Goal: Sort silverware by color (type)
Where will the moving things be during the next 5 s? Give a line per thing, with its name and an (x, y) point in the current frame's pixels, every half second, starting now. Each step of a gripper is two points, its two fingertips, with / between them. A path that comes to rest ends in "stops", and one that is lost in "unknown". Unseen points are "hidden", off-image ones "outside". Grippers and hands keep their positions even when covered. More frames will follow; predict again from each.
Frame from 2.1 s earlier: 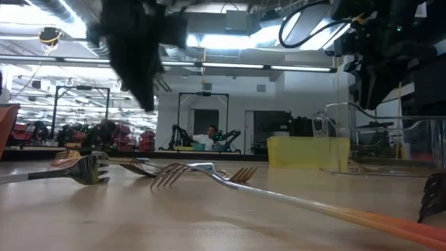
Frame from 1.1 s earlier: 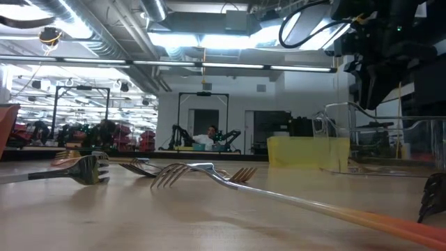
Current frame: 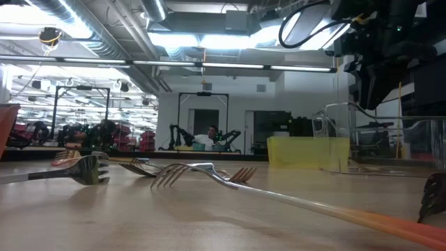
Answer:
robot's left gripper: outside outside outside outside outside (7, 17)/(2, 11) (114, 37)/(114, 33) (164, 47)/(164, 46) (169, 53)/(170, 52) stops
robot's right gripper: (367, 114)/(361, 114) (367, 114)/(361, 114) (367, 114)/(361, 114) (367, 114)/(361, 114) (368, 113)/(362, 112) (348, 73)/(344, 76) (371, 22)/(359, 32) outside/(445, 0) outside outside outside

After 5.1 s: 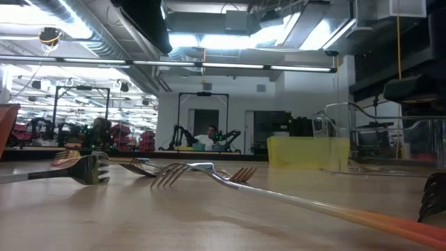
black fork: (435, 195) (435, 195) (435, 195) (432, 179) (411, 112) (370, 44) (329, 34) (311, 59) (306, 94) (304, 114) (304, 130)
robot's right gripper: outside outside outside outside outside (396, 60)/(395, 60) (342, 43)/(342, 43) (327, 65)/(327, 65) (314, 101)/(314, 101) (313, 122)/(313, 122) (313, 142)/(313, 142)

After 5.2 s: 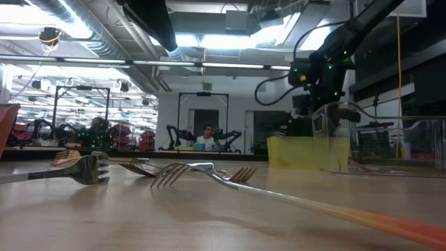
black fork: (303, 137) (302, 147) (301, 152) (301, 159) (301, 164) stops
robot's left gripper: (174, 50)/(175, 49) (174, 50)/(176, 49) (174, 50)/(176, 49) (174, 50)/(176, 49) (174, 50)/(176, 49) (173, 50)/(176, 48) (147, 40)/(151, 34) (96, 50)/(102, 43) (43, 118)/(49, 114) (36, 155)/(42, 155) (39, 157)/(45, 157)

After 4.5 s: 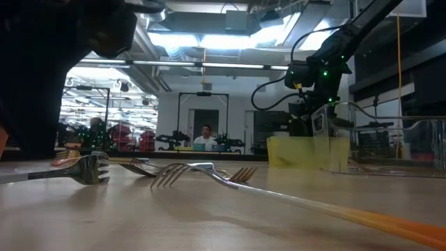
silver fork with white handle: (59, 173) (59, 173) (58, 173) (61, 173) (66, 173) (65, 127) (62, 71) (54, 30) (26, 57) (3, 78) hidden
robot's left gripper: (36, 155)/(42, 155) (39, 157)/(45, 157) (29, 190)/(34, 193) (31, 192)/(34, 193) (32, 192)/(32, 193) (18, 186)/(18, 186) (71, 73)/(71, 73) (28, 25)/(28, 25) outside outside outside
robot's right gripper: (312, 154)/(308, 151) (312, 154)/(308, 151) (312, 154)/(308, 151) (313, 153)/(309, 150) (312, 138)/(308, 135) (312, 105)/(308, 102) (308, 86)/(303, 83) (316, 70)/(309, 68) (335, 54)/(326, 56) (358, 41)/(345, 45) (359, 40)/(346, 44)

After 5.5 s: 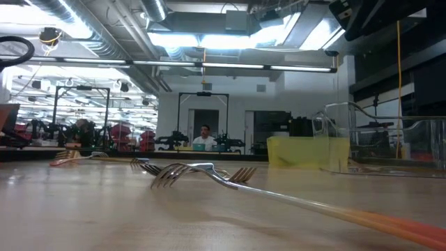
robot's right gripper: (359, 40)/(346, 44) (359, 40)/(346, 44) (359, 40)/(346, 44) (360, 40)/(347, 44) (395, 25)/(374, 33) outside outside outside outside outside outside

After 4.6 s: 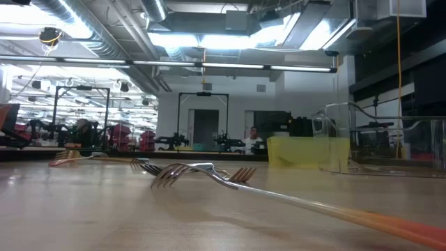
gold fork: hidden hidden hidden hidden hidden (424, 21) (416, 27) (403, 37) (393, 57) (386, 93) (379, 124)
robot's right gripper: outside outside outside outside outside (443, 30)/(443, 30) (408, 35)/(407, 35) (398, 23)/(398, 23) (393, 76)/(393, 76) (395, 133)/(395, 133) (375, 132)/(375, 132)

